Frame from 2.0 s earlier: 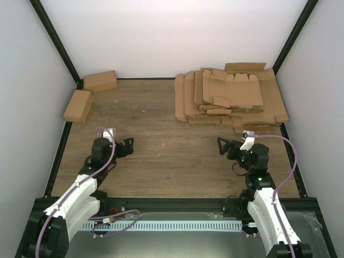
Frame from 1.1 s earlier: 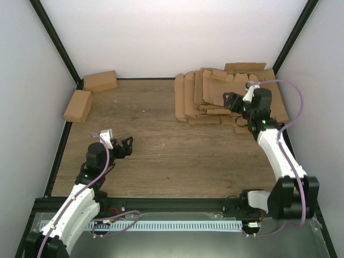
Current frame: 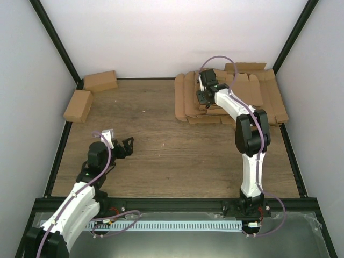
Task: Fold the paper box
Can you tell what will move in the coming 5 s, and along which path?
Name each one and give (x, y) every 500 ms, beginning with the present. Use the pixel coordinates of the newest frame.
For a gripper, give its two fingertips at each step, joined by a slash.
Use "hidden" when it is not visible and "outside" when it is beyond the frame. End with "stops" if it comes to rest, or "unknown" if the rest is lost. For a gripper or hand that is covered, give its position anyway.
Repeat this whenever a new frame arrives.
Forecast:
brown cardboard box blank: (233, 90) (233, 90) (234, 90) (235, 90) (236, 86) (231, 71) (187, 123) (174, 141) stops
robot's left gripper: (117, 140)/(133, 138) (117, 140)/(133, 138) (117, 140)/(133, 138) (117, 140)/(133, 138) (117, 140)/(133, 138) (117, 140)/(133, 138) (116, 134)/(130, 129) (123, 150)/(134, 142) (130, 169)/(137, 157) (134, 166)/(140, 153) (146, 161)/(154, 151)
robot's right gripper: (201, 97)/(209, 94) (203, 99)/(210, 96) (202, 100)/(210, 97) (204, 101)/(211, 97) (212, 96)/(212, 96) (226, 77)/(226, 77) (186, 129)/(189, 129) (174, 150)/(190, 145) (187, 132)/(203, 132) (190, 148)/(206, 148) (191, 146)/(206, 146)

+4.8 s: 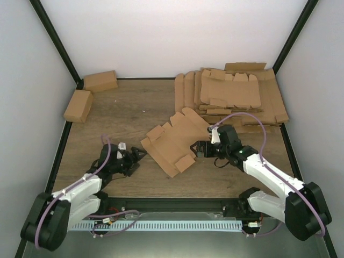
brown cardboard box blank: (175, 141) (175, 141) (176, 137) (171, 159) (171, 160) (172, 158) (173, 157) (174, 158) stops
robot's left gripper: (140, 164)/(147, 152) (155, 156)/(160, 149) (154, 143)/(154, 143) (144, 156)/(144, 156) (146, 155)/(146, 155) (146, 151)/(146, 151) (151, 147)/(151, 147) (153, 146)/(153, 146) stops
robot's right gripper: (191, 147)/(206, 147) (193, 148)/(207, 148) (194, 150)/(209, 151) (197, 142)/(213, 144) (194, 154)/(208, 155) (193, 156)/(208, 158) (193, 145)/(208, 146) (177, 142)/(192, 132) (172, 133)/(189, 119) (170, 140)/(185, 126) (174, 136)/(190, 122)

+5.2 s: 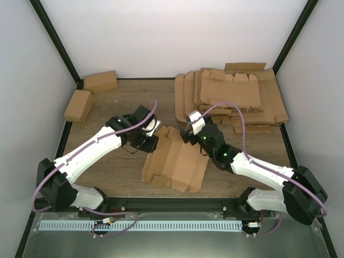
brown cardboard box blank: (175, 160) (176, 162) (175, 162) (177, 153) (179, 144) (176, 143) (171, 143) (171, 143) (169, 148) (167, 149) (160, 154)
robot's left gripper: (155, 148)/(155, 148) (155, 149)/(155, 149) (155, 149)/(155, 149) (154, 149)/(154, 149) (141, 140)/(159, 145) (134, 143)/(153, 141) (139, 135)/(158, 132) (133, 128)/(145, 125) (136, 132)/(136, 132) (127, 135)/(137, 133) (130, 102)/(151, 103)
robot's right gripper: (180, 126)/(198, 115) (169, 143)/(182, 125) (172, 134)/(187, 121) (179, 128)/(180, 128) (199, 122)/(200, 122) (206, 135)/(206, 135) (207, 137)/(207, 137) (207, 137)/(208, 137) (205, 138)/(205, 138) (203, 141)/(203, 141) (197, 144)/(197, 144)

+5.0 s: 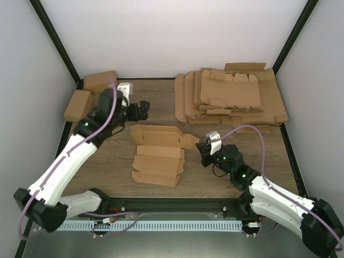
brown cardboard box blank: (160, 154) (158, 155) (156, 156) (157, 157) (159, 162) (160, 161) (162, 165) (165, 171) (168, 177) (169, 181) (166, 176)
robot's left gripper: (128, 104)/(149, 104) (153, 113)/(164, 124) (149, 119)/(157, 133) (155, 128)/(157, 131) (155, 130)/(158, 137) (154, 133)/(158, 141) (157, 139)/(157, 139) (163, 146)/(163, 146) (165, 150)/(165, 151) (164, 150)/(164, 150) (162, 148)/(162, 148)
robot's right gripper: (197, 144)/(197, 144) (194, 142)/(194, 142) (191, 142)/(191, 142) (191, 142)/(191, 142) (192, 139)/(192, 139) (190, 139)/(190, 139) (188, 139)/(188, 138) (187, 146)/(190, 144) (188, 150)/(195, 146) (188, 153)/(194, 151) (184, 155)/(190, 152)

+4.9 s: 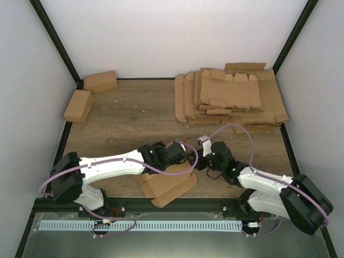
robot's left gripper: (162, 148)/(162, 148) (161, 147)/(161, 148) (160, 147)/(160, 147) (160, 147)/(160, 147) (162, 148)/(162, 149) (163, 149)/(163, 149) (162, 149)/(162, 149) (158, 146)/(159, 146) (156, 144)/(157, 144) (154, 140)/(154, 140) (153, 146)/(153, 146)
robot's right gripper: (186, 155)/(192, 153) (180, 152)/(182, 151) (181, 150)/(181, 150) (181, 154)/(181, 154) (183, 155)/(192, 149) (183, 154)/(193, 147) (185, 150)/(186, 149) (187, 150)/(187, 150) (182, 150)/(182, 150) (180, 147)/(180, 147) (180, 151)/(180, 151)

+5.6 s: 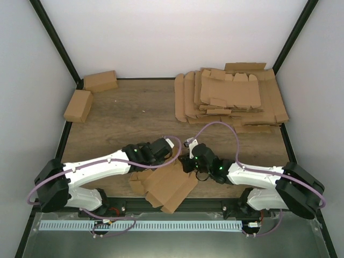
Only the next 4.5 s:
brown cardboard box blank: (164, 182) (164, 189) (172, 186) (179, 175) (179, 174) (169, 177) (169, 176) (168, 177) (171, 179) (172, 180)
robot's left gripper: (156, 152)/(156, 152) (159, 157)/(159, 157) (165, 159)/(165, 159) (167, 148)/(167, 148) (170, 147)/(171, 149) (171, 143)/(186, 155) (153, 133)/(169, 136) (152, 152)/(160, 153) (158, 157)/(164, 157) (160, 159)/(165, 159)
robot's right gripper: (179, 158)/(179, 158) (182, 162)/(182, 162) (188, 163)/(188, 163) (186, 157)/(186, 157) (186, 158)/(186, 158) (187, 159)/(188, 159) (187, 158)/(187, 158) (186, 160)/(186, 159) (183, 161)/(184, 160) (180, 163)/(182, 161)

